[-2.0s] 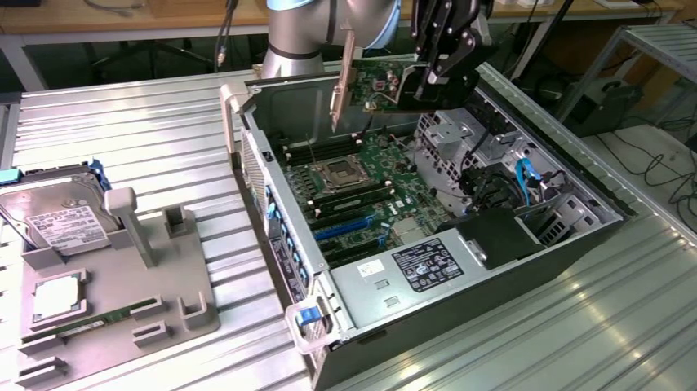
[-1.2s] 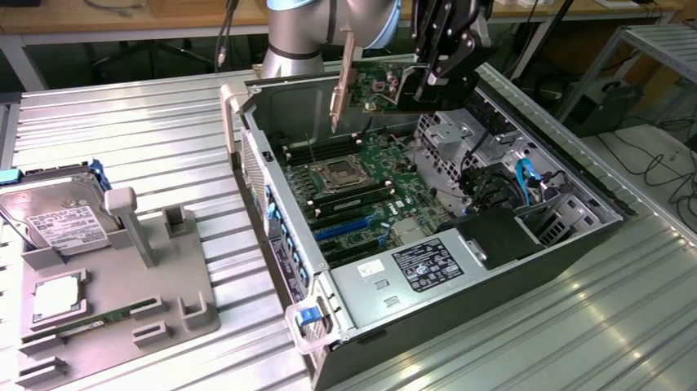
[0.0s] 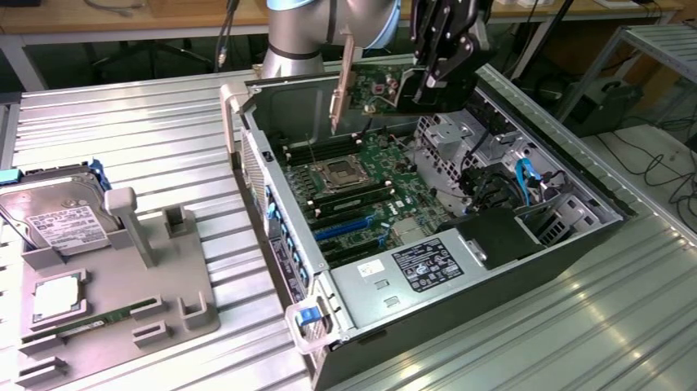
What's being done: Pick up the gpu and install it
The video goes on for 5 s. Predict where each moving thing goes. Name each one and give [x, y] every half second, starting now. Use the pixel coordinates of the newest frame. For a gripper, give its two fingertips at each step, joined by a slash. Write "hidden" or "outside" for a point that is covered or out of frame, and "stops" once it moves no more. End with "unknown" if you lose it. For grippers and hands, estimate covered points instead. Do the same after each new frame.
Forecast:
green graphics card with black fan: [402, 89] [402, 90] [401, 92] [401, 93] [400, 95] [399, 97] [399, 99] [398, 101] [397, 104] [397, 107] [396, 111]
gripper: [417, 91]/[423, 100] [417, 92]/[422, 101] [416, 93]/[422, 102] [416, 95]/[421, 104] [415, 97]/[421, 106] [414, 99]/[420, 108] [413, 101]/[419, 110] [413, 103]/[418, 113] [412, 105]/[418, 114] stops

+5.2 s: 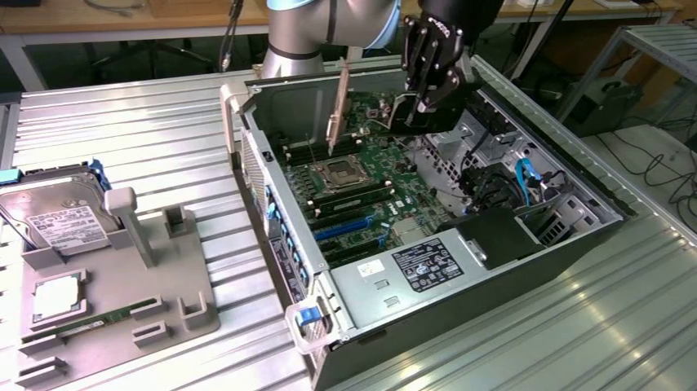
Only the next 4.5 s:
green graphics card with black fan: [395, 112] [394, 121] [389, 134] [381, 150] [380, 152] [378, 154] [377, 156] [376, 159] [374, 163] [370, 169]
gripper: [410, 112]/[415, 121] [406, 119]/[413, 129] [397, 134]/[405, 143] [391, 148]/[399, 157] [391, 149]/[398, 158] [390, 150]/[397, 159] [388, 153]/[395, 162] [387, 157]/[394, 166] [385, 161]/[392, 170] [382, 167]/[389, 175]

